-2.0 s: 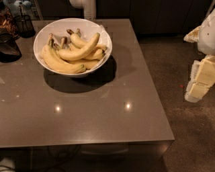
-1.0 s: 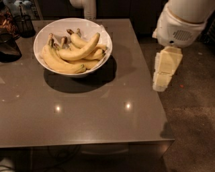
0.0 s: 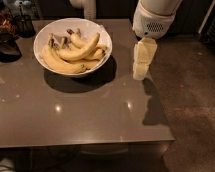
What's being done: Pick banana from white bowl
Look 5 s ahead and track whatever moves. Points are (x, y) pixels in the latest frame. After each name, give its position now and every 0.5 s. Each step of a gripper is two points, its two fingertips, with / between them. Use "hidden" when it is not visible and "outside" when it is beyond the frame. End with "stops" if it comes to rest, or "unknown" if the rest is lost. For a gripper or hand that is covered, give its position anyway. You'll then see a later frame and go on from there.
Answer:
robot gripper: (139, 79)/(137, 73) (123, 67)/(122, 62) (107, 58)/(106, 53) (97, 54)/(97, 50) (86, 51)/(86, 47) (85, 55)/(86, 50) (88, 61)/(88, 54) (85, 60)/(86, 52) (80, 54)/(81, 48) (74, 52)/(75, 46) (70, 52)/(72, 45)

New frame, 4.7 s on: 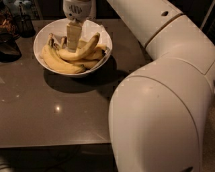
yellow banana: (80, 50) (80, 50) (80, 50) (80, 50) (80, 50) (80, 50) (80, 50) (79, 50) (79, 51) (83, 46) (85, 44)
robot gripper: (72, 52)/(73, 45) (70, 53)/(72, 46) (68, 54)/(70, 46) (67, 55)/(69, 47) (68, 57)/(70, 48) (69, 60)/(70, 49) (70, 62)/(71, 50) (71, 62)/(72, 51) (72, 62)/(72, 52) (75, 57)/(77, 48) (78, 54)/(79, 45)

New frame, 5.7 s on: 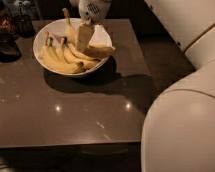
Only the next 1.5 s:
yellow banana: (86, 41) (89, 46) (92, 51) (95, 54)
robot gripper: (80, 52)/(81, 44) (82, 56)/(84, 48) (85, 60)/(86, 53) (86, 64)/(88, 56)

